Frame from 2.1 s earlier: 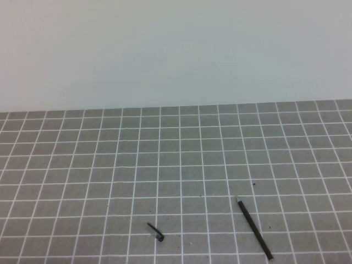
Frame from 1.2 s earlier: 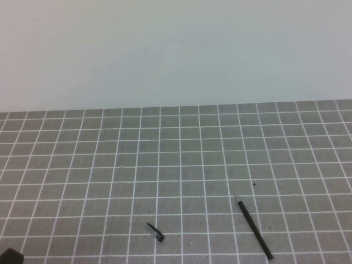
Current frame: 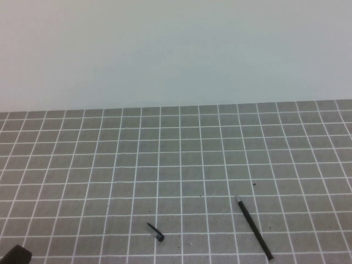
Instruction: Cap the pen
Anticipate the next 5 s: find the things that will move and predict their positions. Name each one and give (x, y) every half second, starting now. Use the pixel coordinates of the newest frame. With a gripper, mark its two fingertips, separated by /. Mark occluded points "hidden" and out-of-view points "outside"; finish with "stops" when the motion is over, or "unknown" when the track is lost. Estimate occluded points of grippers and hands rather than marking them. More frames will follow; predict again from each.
robot's left gripper: (40, 262)/(40, 262) (27, 223)/(27, 223) (85, 223)/(85, 224) (111, 230)/(111, 230) (149, 223)/(149, 223) (168, 229)/(165, 250) (168, 242)/outside (159, 250)/outside (153, 218)/(144, 237) (165, 230)/(156, 248) (166, 243)/(155, 260)

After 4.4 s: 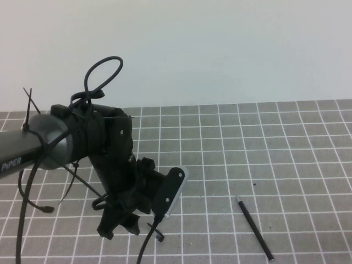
pen cap: (156, 233) (156, 233) (156, 233) (156, 233) (165, 219) (179, 184) (187, 144) (182, 119) (146, 104) (109, 83) (97, 87)
robot's left gripper: (158, 231)/(149, 249) (168, 238)/(157, 255) (172, 240)/(163, 258) (171, 245)/(164, 260) (169, 248)/(167, 252) (193, 190)/(196, 193) (214, 122)/(217, 122) (202, 127)/(204, 126) (140, 87)/(144, 87) (117, 101)/(119, 98) (113, 100)/(116, 98)
robot's right gripper: outside outside outside outside outside outside outside outside (332, 224)/(332, 224) (316, 204)/(316, 204) (280, 214)/(280, 214)

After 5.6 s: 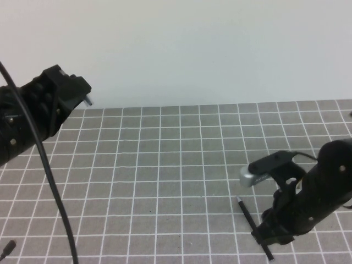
pen cap: (82, 91) (88, 92) (94, 92) (121, 90) (150, 81) (199, 120) (207, 91) (207, 92) (205, 91) (203, 90) (201, 90)
black pen: (255, 229) (255, 229) (256, 229) (258, 224) (255, 212) (262, 185) (252, 182) (243, 165) (240, 161) (238, 160) (237, 160)
robot's left gripper: (96, 98)/(98, 94) (92, 98)/(94, 94) (108, 99)/(110, 96) (126, 105)/(128, 101) (167, 97)/(170, 94) (211, 135)/(214, 132) (219, 105)/(222, 102) (219, 105)/(223, 102) (219, 105)/(223, 102) (223, 106)/(226, 103) (218, 105)/(222, 102)
robot's right gripper: (260, 217)/(270, 210) (255, 222)/(264, 215) (257, 224)/(259, 222) (276, 202)/(279, 200) (271, 207)/(273, 205) (280, 181)/(282, 178) (270, 181)/(272, 178) (260, 163)/(262, 161) (253, 159)/(256, 157) (253, 153)/(256, 151) (253, 161)/(256, 159)

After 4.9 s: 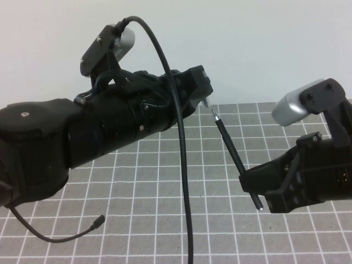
pen cap: (201, 90) (202, 90) (203, 90) (204, 91) (207, 92) (215, 95) (224, 106) (226, 104) (233, 104) (238, 104) (240, 104)
black pen: (237, 160) (234, 160) (232, 159) (229, 159) (229, 153) (229, 147) (233, 151) (233, 149) (236, 150) (244, 152) (247, 153)
robot's left gripper: (217, 104)/(221, 101) (219, 105)/(223, 102) (221, 105)/(225, 102) (219, 105)/(223, 102) (223, 106)/(226, 103) (236, 112)/(240, 110) (252, 130)/(256, 128) (254, 130)/(258, 129) (264, 135)/(268, 134) (267, 136)/(271, 134) (273, 140)/(279, 138)
robot's right gripper: (253, 161)/(256, 159) (253, 159)/(256, 157) (247, 164)/(250, 162) (245, 161)/(247, 159) (245, 154)/(247, 152) (243, 147)/(245, 146) (242, 147)/(244, 146) (242, 145)/(245, 143) (241, 144)/(244, 143) (258, 142)/(261, 140) (258, 151)/(260, 149)

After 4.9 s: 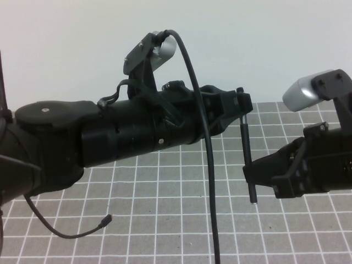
pen cap: (242, 106) (232, 94) (243, 128) (224, 172) (213, 198) stops
black pen: (248, 155) (242, 142) (252, 172) (236, 202) (227, 222) stops
robot's left gripper: (272, 139)/(277, 138) (246, 117)/(257, 112) (204, 88)/(209, 86) (178, 140)/(178, 140) (140, 183)/(140, 183) (110, 237)/(110, 237) (107, 229)/(107, 229) (106, 221)/(106, 221) (104, 218)/(104, 218) (19, 219)/(19, 219) outside
robot's right gripper: (258, 149)/(260, 147) (257, 143)/(260, 141) (263, 173)/(265, 172) (246, 204)/(249, 202) (231, 201)/(241, 194) (254, 158)/(254, 158) outside (351, 232)/(351, 232) outside outside outside

